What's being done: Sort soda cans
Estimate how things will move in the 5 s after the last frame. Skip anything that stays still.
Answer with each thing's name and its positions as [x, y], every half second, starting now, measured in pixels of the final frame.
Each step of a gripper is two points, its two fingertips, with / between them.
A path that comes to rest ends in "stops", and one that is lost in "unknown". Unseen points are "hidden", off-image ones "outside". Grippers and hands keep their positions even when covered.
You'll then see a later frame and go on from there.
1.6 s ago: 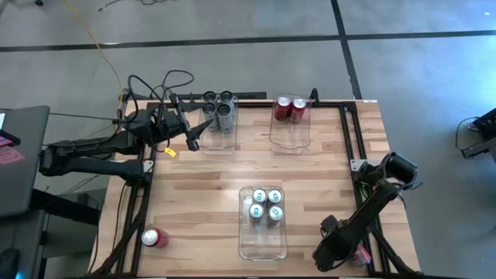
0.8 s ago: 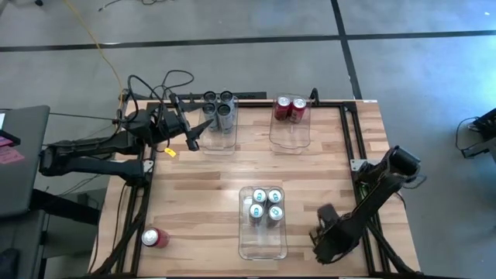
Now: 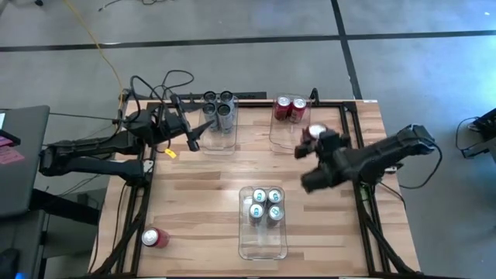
red soda can: [312, 135] hidden hidden [277, 116] [278, 125] [281, 131] [282, 131] [282, 132] [282, 131] [280, 126] [280, 126]
robot's left gripper: [208, 105]/[214, 120] [209, 106]/[215, 121] [210, 107]/[215, 122] [208, 104]/[215, 119] [207, 103]/[214, 117] [214, 101]/[221, 116] [213, 101]/[221, 115] [213, 99]/[220, 113] [209, 92]/[217, 105] [208, 90]/[215, 102] [204, 86]/[213, 98]
robot's right gripper: [303, 131]/[319, 127] [285, 113]/[300, 108] [271, 108]/[285, 102] [270, 118]/[280, 109] [272, 125]/[281, 116] [270, 127]/[281, 116] [271, 123]/[283, 111] [289, 137]/[296, 130] [286, 137]/[288, 135] [284, 131]/[285, 130] [282, 130]/[283, 129]

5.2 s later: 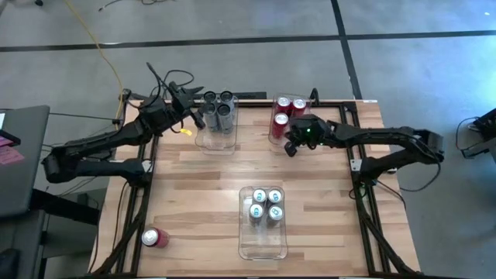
robot's left gripper: [204, 87]/[213, 99] [208, 97]/[215, 108] [197, 136]/[200, 148] [199, 181]/[198, 193] [169, 195]/[173, 207] [144, 216]/[155, 229] [146, 225]/[160, 243] [141, 228]/[153, 247] [144, 228]/[157, 246] [147, 229]/[156, 240] [164, 197]/[173, 210]
robot's right gripper: [283, 135]/[285, 133] [294, 122]/[297, 118] [285, 128]/[287, 124] [271, 131]/[273, 127] [267, 133]/[269, 128] [267, 135]/[269, 130] [266, 140]/[268, 135] [266, 142]/[267, 136] [266, 143]/[267, 137] [266, 144]/[267, 138] [276, 157]/[276, 151]

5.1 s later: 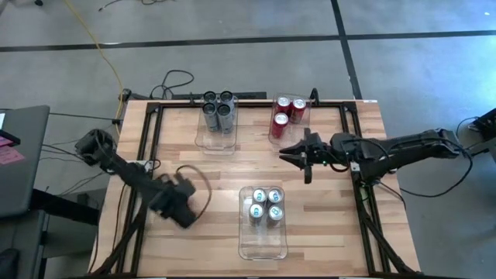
red soda can: hidden hidden hidden [267, 152] [278, 166] [276, 167] [273, 167] [269, 168] [265, 168] stops
robot's left gripper: [173, 193]/[181, 205] [203, 169]/[209, 182] [229, 133]/[235, 146] [260, 140]/[261, 154] [273, 156]/[271, 170] [270, 158]/[268, 173] [272, 160]/[269, 175] [270, 156]/[267, 175] [264, 151]/[261, 171] [256, 161]/[254, 181] [254, 153]/[254, 173]
robot's right gripper: [279, 157]/[279, 152] [291, 156]/[292, 150] [303, 148]/[305, 144] [318, 156]/[321, 152] [318, 163]/[321, 159] [302, 169]/[303, 164] [294, 172]/[296, 167] [288, 168]/[290, 162] [276, 166]/[281, 151] [263, 171]/[268, 152] [257, 173]/[262, 154]

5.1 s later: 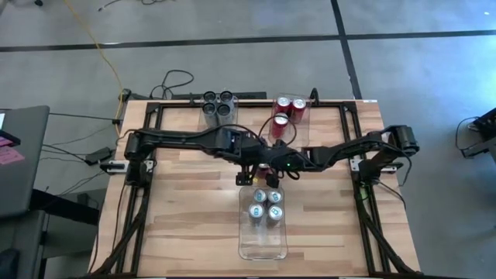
red soda can: [263, 168] [270, 159] [293, 139] [305, 126] [299, 125] [294, 125] [294, 125] [294, 125] [293, 125] [292, 125] [288, 124]
robot's left gripper: [253, 151]/[253, 172] [240, 125]/[245, 148] [209, 106]/[221, 127] [207, 106]/[219, 127] [205, 107]/[217, 128] [202, 108]/[214, 129] [203, 124]/[214, 143] [192, 141]/[203, 157] [184, 147]/[195, 162] stops
robot's right gripper: [257, 172]/[262, 154] [264, 163]/[268, 150] [293, 135]/[299, 123] [299, 122]/[307, 113] [288, 122]/[296, 113] [288, 119]/[298, 107] [309, 107]/[323, 103] [319, 117]/[322, 116] [312, 121]/[312, 121] [317, 115]/[317, 115] [307, 115]/[307, 115]

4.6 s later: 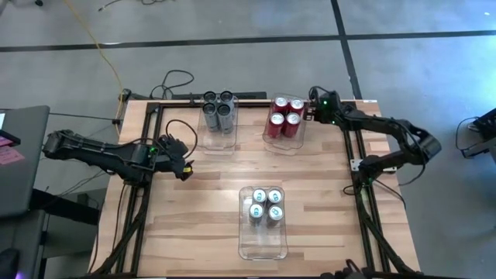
red soda can: [275, 126] [271, 127] [267, 127] [260, 129] [259, 129] [253, 131] [250, 131] [247, 132] [244, 133] stops
red soda can: [291, 125] [287, 124] [282, 123] [275, 125] [274, 125] [267, 125] [264, 125] [261, 125] stops
red soda can: [279, 109] [274, 109] [270, 109] [263, 112] [262, 112] [254, 112] [251, 113] [247, 113] stops
red soda can: [295, 111] [290, 111] [286, 111] [278, 112] [277, 112] [269, 112] [266, 112] [262, 112] stops
clear plastic bin: [285, 125] [281, 125] [277, 125] [270, 126] [269, 126] [263, 127] [260, 128] [257, 128] stops
robot's right gripper: [313, 113]/[314, 113] [304, 115]/[304, 115] [299, 112]/[299, 112] [290, 113]/[290, 113] [292, 114]/[292, 114] [280, 117]/[280, 117] [270, 115]/[270, 115] [274, 111]/[274, 111] [254, 134]/[254, 134] [244, 141]/[244, 141] [247, 131]/[247, 131]

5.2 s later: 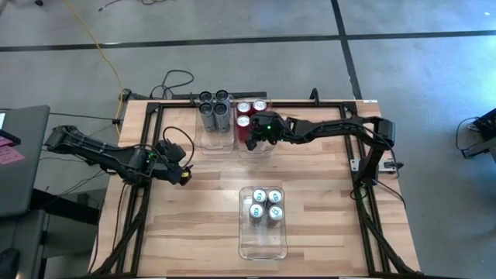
clear plastic bin: [263, 223] [263, 223] [263, 223] [263, 223] [267, 222] [275, 219] [279, 212] [279, 212] [279, 212] [278, 206] [277, 201]
silver can with blue tab: [259, 200] [259, 200] [259, 200] [259, 200] [262, 199] [268, 197] [277, 190] [277, 190] [277, 190] [276, 185] [274, 179]
silver can with blue tab: [274, 201] [274, 201] [274, 201] [274, 201] [277, 199] [283, 196] [291, 191] [291, 191] [291, 191] [290, 186] [288, 181]
silver can with blue tab: [256, 215] [256, 215] [256, 215] [256, 215] [260, 214] [267, 211] [273, 204] [273, 204] [273, 204] [272, 199] [270, 194]
silver can with blue tab: [274, 217] [274, 217] [274, 217] [274, 217] [278, 215] [285, 212] [291, 207] [291, 207] [291, 207] [289, 202] [288, 197]
robot's left gripper: [182, 151]/[193, 165] [183, 153]/[194, 167] [209, 177]/[214, 195] [226, 195]/[229, 214] [240, 205]/[241, 224] [249, 200]/[253, 219] [252, 190]/[256, 208] [246, 209]/[247, 229] [249, 216]/[250, 238] [256, 200]/[257, 221] [261, 186]/[263, 206]
robot's right gripper: [247, 130]/[247, 130] [249, 137]/[249, 137] [291, 174]/[291, 174] [293, 198]/[294, 196] [296, 223]/[296, 222] [304, 236]/[305, 234] [313, 257]/[313, 257] [295, 268]/[295, 267] [290, 257]/[290, 257] [286, 241]/[286, 241] [284, 238]/[284, 238]

